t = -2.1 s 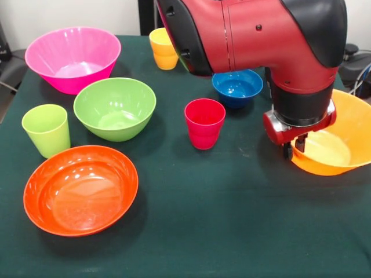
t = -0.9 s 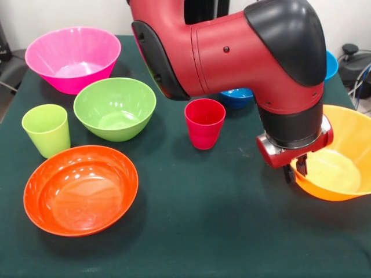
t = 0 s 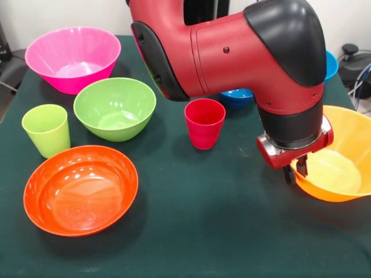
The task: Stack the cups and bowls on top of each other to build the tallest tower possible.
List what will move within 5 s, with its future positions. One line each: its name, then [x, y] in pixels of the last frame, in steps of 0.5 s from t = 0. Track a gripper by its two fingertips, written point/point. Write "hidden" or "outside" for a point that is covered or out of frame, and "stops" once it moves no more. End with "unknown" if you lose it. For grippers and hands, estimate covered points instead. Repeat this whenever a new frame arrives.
large orange bowl: [340, 153] [337, 162] [331, 168] [327, 171] [317, 173] [291, 178] [273, 177] [265, 172] [253, 170] [249, 169] [249, 169]
gripper: [301, 179]/[300, 179] [294, 185]/[292, 186] [285, 191]/[283, 192] [283, 192]/[282, 193] [267, 194]/[265, 195] [225, 196]/[224, 196] [214, 189]/[213, 190] [212, 179]/[211, 180] [197, 178]/[196, 178] stops

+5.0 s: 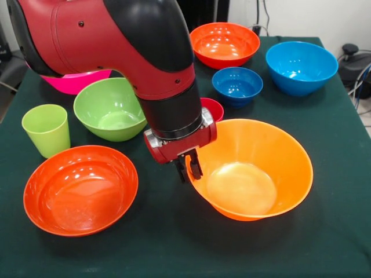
large orange bowl: [249, 169] [247, 169] [243, 166] [234, 163] [224, 159] [219, 155] [218, 153] [217, 152] [217, 150] [215, 149] [212, 146]
pinkish-red cup: [203, 122] [203, 121] [201, 119] [197, 116] [193, 113] [191, 111] [190, 109] [185, 99] [181, 94] stops
gripper: [196, 178]/[195, 179] [195, 177]/[193, 178] [190, 171]/[188, 172] [181, 168]/[180, 169] [171, 161]/[170, 162] [168, 158]/[167, 159] [168, 153]/[167, 153] [168, 151]/[167, 151] [167, 151]/[166, 151] [165, 150]/[165, 150] [163, 146]/[162, 147]

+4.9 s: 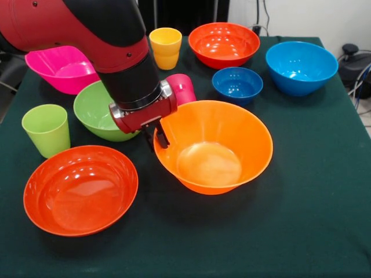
large orange bowl: [213, 147] [204, 139] [199, 134] [199, 134] [199, 133] [192, 133] [194, 137] stops
gripper: [164, 147]/[163, 147] [157, 140]/[156, 141] [152, 135]/[152, 135] [152, 134]/[151, 134] [160, 128]/[141, 138] [158, 128]/[139, 137] [165, 129]/[146, 139] [168, 126]/[149, 136] [166, 119]/[147, 129] [157, 110]/[138, 120] [155, 87]/[134, 96]

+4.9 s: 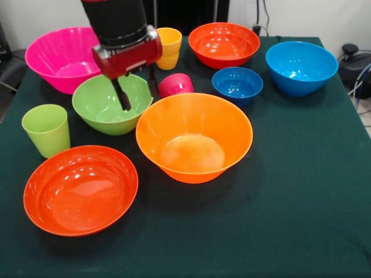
gripper: [155, 94]/[134, 104] [167, 42]/[145, 51] outside outside outside [241, 4]/outside [230, 18]/[211, 13] [218, 23]/[201, 16] [212, 30]/[196, 23] [203, 41]/[189, 33] [183, 36]/[170, 28]

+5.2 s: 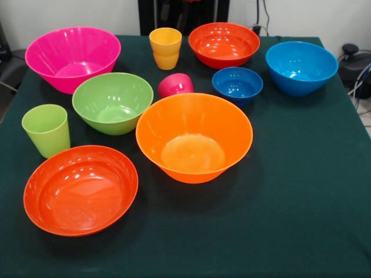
shallow red-orange bowl: [224, 46] [224, 46] [224, 46] [224, 46] [224, 46] [224, 46] [224, 46] [224, 46] [228, 47] [231, 49] [233, 50]
gripper: [178, 28]/[166, 20] [186, 20]/[173, 13] [187, 24]/[175, 16] [184, 26]/[173, 18] [186, 27]/[175, 18] [188, 29]/[177, 20] [188, 30]/[177, 22] [190, 34]/[178, 26] [193, 37]/[182, 29] [195, 38]/[183, 31] [193, 35]/[181, 28]

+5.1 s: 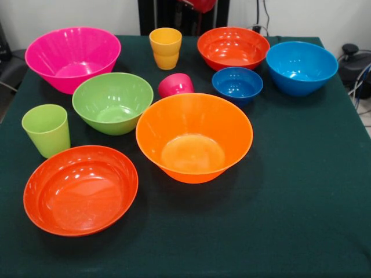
gripper: [193, 34]/[180, 27] [195, 28]/[182, 21] [201, 25]/[187, 18] [203, 33]/[188, 26] [207, 49]/[191, 43] [213, 57]/[196, 52] [214, 55]/[196, 49] [208, 41]/[189, 35] [216, 28]/[197, 22] [213, 26]/[194, 20] [196, 21]/[177, 12]

